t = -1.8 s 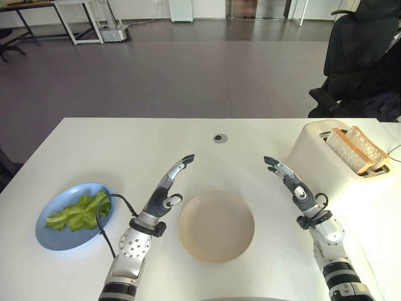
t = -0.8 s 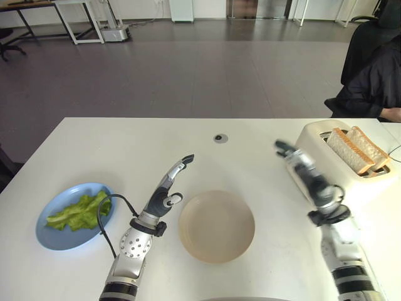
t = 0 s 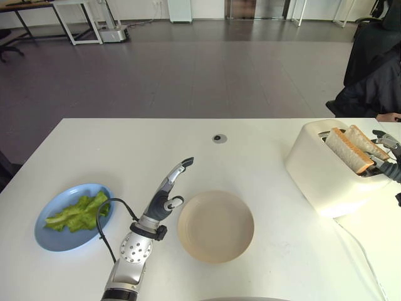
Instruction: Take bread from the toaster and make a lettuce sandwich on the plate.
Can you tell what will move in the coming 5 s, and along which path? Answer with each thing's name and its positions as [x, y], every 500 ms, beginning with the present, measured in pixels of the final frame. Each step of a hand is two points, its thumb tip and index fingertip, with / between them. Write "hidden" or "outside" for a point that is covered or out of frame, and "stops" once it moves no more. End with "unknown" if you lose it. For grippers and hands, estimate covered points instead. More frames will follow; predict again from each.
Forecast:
white bread slice: [365, 149] [368, 129] [336, 122] [256, 161] [214, 215] [216, 224] stops
green lettuce leaf: [80, 213] [80, 213] [80, 213] [80, 213] [81, 212] [82, 211] [87, 212] [119, 206] [174, 199] [206, 207] [218, 211]
left robot hand: [182, 199]/[193, 158] [182, 198]/[192, 157] [177, 196]/[187, 153] [146, 190]/[153, 145] [104, 195]/[103, 156] [87, 222]/[78, 196] [78, 221]/[74, 203] [104, 208]/[106, 194] [163, 202]/[165, 183] [201, 221]/[203, 192] [208, 228]/[212, 201]
right robot hand: [365, 154]/[372, 140] [383, 132]/[387, 132] [358, 121]/[357, 120] [272, 158]/[266, 145] [230, 218]/[218, 200] [244, 241]/[221, 201] [245, 247]/[219, 202] [246, 240]/[222, 196] [250, 225]/[230, 182] [249, 216]/[233, 176] [248, 213]/[233, 173]

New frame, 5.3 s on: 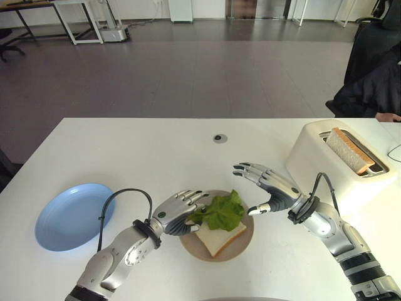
left robot hand: [199, 227]/[206, 207] [197, 222]/[203, 210] [200, 233]/[204, 218] [207, 236]/[208, 199] [200, 224]/[199, 183] [189, 209]/[187, 168] [184, 203]/[182, 162] [184, 204]/[180, 163] stops
right robot hand: [248, 213]/[233, 172] [248, 213]/[232, 173] [247, 213]/[232, 173] [246, 213]/[231, 174] [279, 193]/[274, 159] [321, 168]/[329, 140] [339, 156]/[353, 133] [343, 153]/[356, 134] [347, 150]/[360, 135] [370, 130]/[377, 103] [343, 157]/[353, 137]

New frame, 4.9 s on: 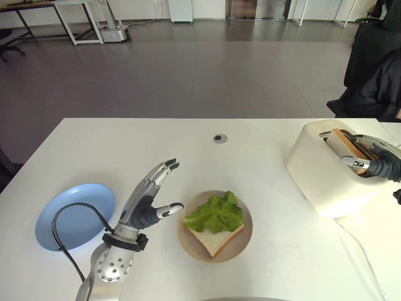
white bread slice: [349, 153] [350, 148] [344, 109] [231, 206] [222, 225] [218, 214] [217, 204] [215, 209] [214, 215] stops
left robot hand: [183, 206]/[179, 164] [183, 206]/[179, 164] [182, 207]/[178, 163] [181, 216]/[181, 166] [197, 254]/[206, 198] [200, 278]/[212, 215] [200, 279]/[212, 217] [203, 276]/[214, 221] [203, 277]/[214, 226] [182, 248]/[189, 204] [181, 274]/[185, 258]
right robot hand: [341, 159]/[351, 137] [352, 151]/[360, 137] [367, 105]/[367, 100] [236, 191]/[229, 179] [220, 208]/[210, 198] [214, 199]/[206, 189] [213, 191]/[205, 181] [210, 196]/[203, 185] [204, 174]/[196, 167] [264, 207]/[255, 195] [260, 259]/[255, 247]

